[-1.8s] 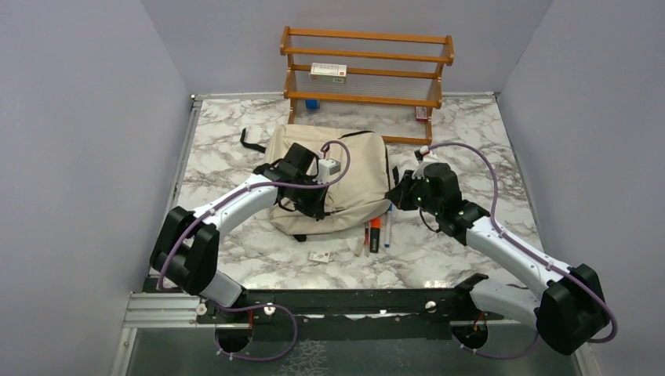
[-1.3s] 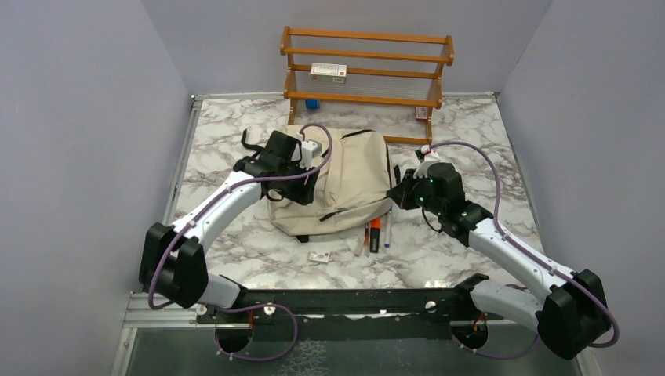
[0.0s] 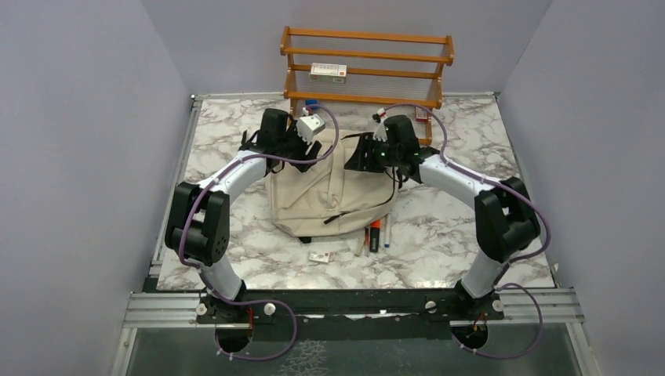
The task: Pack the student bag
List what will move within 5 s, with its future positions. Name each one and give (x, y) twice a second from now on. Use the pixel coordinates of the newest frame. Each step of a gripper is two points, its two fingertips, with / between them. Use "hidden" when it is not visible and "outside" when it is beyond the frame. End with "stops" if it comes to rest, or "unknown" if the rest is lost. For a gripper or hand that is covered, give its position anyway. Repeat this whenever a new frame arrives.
robot's left gripper: (305, 148)/(317, 161) (308, 146)/(319, 160) (318, 143)/(326, 159) (323, 147)/(327, 161) (328, 147)/(330, 154) (332, 150)/(332, 150) (330, 156)/(330, 156) (329, 159)/(329, 159) (325, 149)/(330, 158) (332, 150)/(336, 157) (333, 152)/(333, 152)
robot's right gripper: (346, 166)/(356, 167) (336, 167)/(345, 169) (339, 168)/(339, 168) (339, 168)/(339, 168) (339, 168)/(339, 168) (339, 168)/(339, 168) (342, 153)/(348, 155) (336, 146)/(342, 148) stops

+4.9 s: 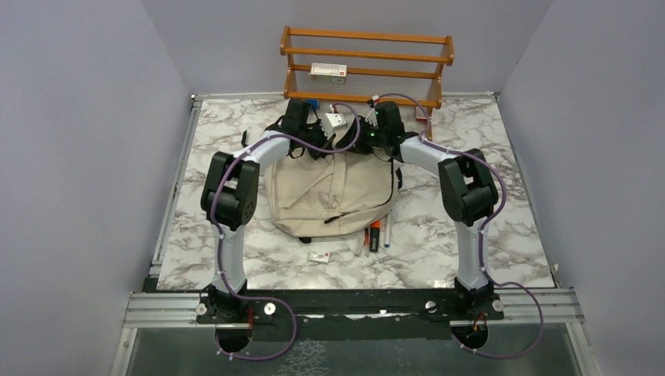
robot's left gripper: (333, 152)/(333, 152) (332, 158)/(332, 158) (335, 166)/(335, 166) (334, 182)/(334, 182) (333, 204)/(333, 204) (330, 217)/(330, 217) (326, 223)/(326, 224) (322, 177)/(331, 186) (281, 141)/(308, 144) (275, 143)/(301, 143) (289, 153)/(314, 155)
robot's right gripper: (336, 146)/(342, 149) (334, 143)/(341, 146) (336, 144)/(337, 144) (337, 144)/(337, 144) (336, 143)/(336, 143) (335, 143)/(335, 143) (335, 142)/(335, 142) (342, 130)/(347, 131) (343, 153)/(350, 153) (333, 169)/(347, 167) (334, 174)/(348, 171)

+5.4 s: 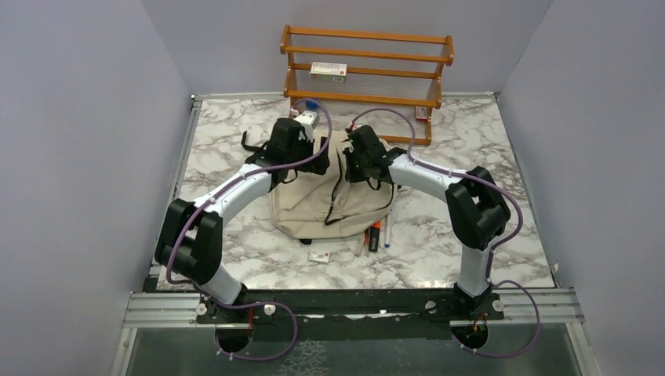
beige backpack: (331, 183) (333, 184) (334, 184) (334, 184) (333, 183) (331, 175) (316, 169) (298, 171) (298, 172) stops
robot's left gripper: (304, 156)/(329, 163) (321, 169)/(345, 180) (330, 172)/(350, 185) (329, 173)/(339, 181) (327, 172)/(327, 172) (308, 147)/(308, 147) (283, 127)/(283, 127) (272, 124)/(272, 124) (280, 124)/(280, 124) (290, 136)/(290, 136) (293, 137)/(293, 137)
robot's right gripper: (349, 177)/(350, 176) (354, 179)/(354, 179) (351, 178)/(352, 178) (352, 178)/(352, 178) (351, 178)/(352, 179) (344, 161)/(344, 161) (329, 138)/(332, 138) (365, 151)/(373, 151) (382, 194)/(394, 195) (393, 215)/(404, 217) (386, 217)/(395, 219)

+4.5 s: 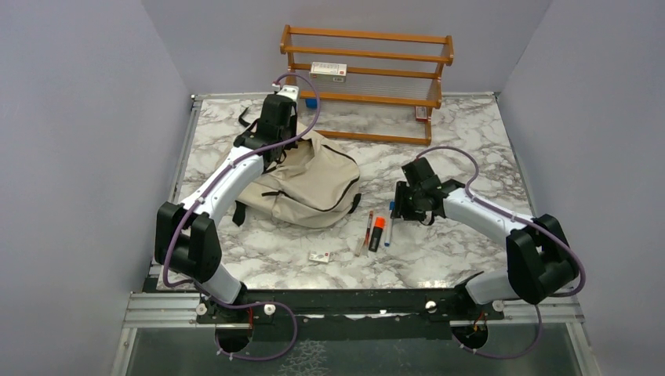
white marker with blue cap: (390, 223) (390, 222) (397, 208) (375, 171) (331, 166) (312, 160) (307, 155) (303, 163) (303, 167) stops
robot's left gripper: (290, 136)/(290, 136) (293, 137)/(293, 137) (302, 136)/(302, 136) (299, 162)/(299, 162) (292, 154)/(292, 154) stops
robot's right gripper: (393, 215)/(404, 217) (386, 217)/(395, 219) (396, 210)/(398, 210) (373, 165)/(375, 165) (327, 159)/(329, 159) (311, 156)/(313, 158) (310, 152)/(312, 154) (295, 161)/(297, 162) (297, 159)/(306, 163) (355, 165)/(365, 166) (378, 220)/(390, 220)

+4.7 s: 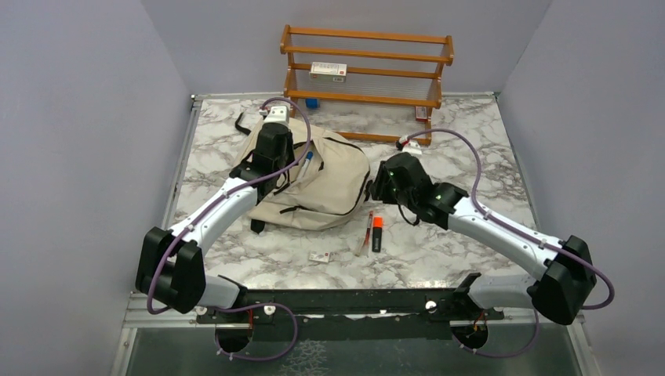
black and orange highlighter: (377, 235) (377, 235) (381, 234) (384, 225) (356, 205) (320, 183) (310, 166) (306, 162) (298, 165) stops
robot's right gripper: (371, 188)/(383, 189) (376, 229)/(389, 229) (373, 236)/(387, 236) (380, 229)/(387, 229) (359, 190)/(366, 189) (316, 188)/(322, 188) (306, 167)/(311, 169) (302, 165)/(307, 168) (292, 162)/(301, 167) (315, 158)/(324, 159) (362, 190)/(373, 190)

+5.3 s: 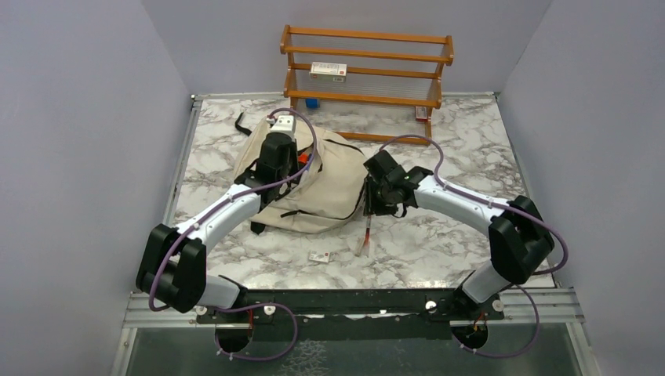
thin red pen: (368, 233) (369, 232) (366, 215) (352, 174) (324, 153) (311, 160) hidden hidden (303, 168) stops
robot's right gripper: (366, 213)/(376, 213) (367, 226)/(375, 226) (372, 219)/(373, 219) (360, 167)/(361, 167) (328, 146)/(329, 147) (308, 150)/(309, 150) (294, 159)/(298, 162) (311, 163)/(317, 165) (359, 185)/(366, 188) (365, 230)/(375, 232) (358, 238)/(368, 239)

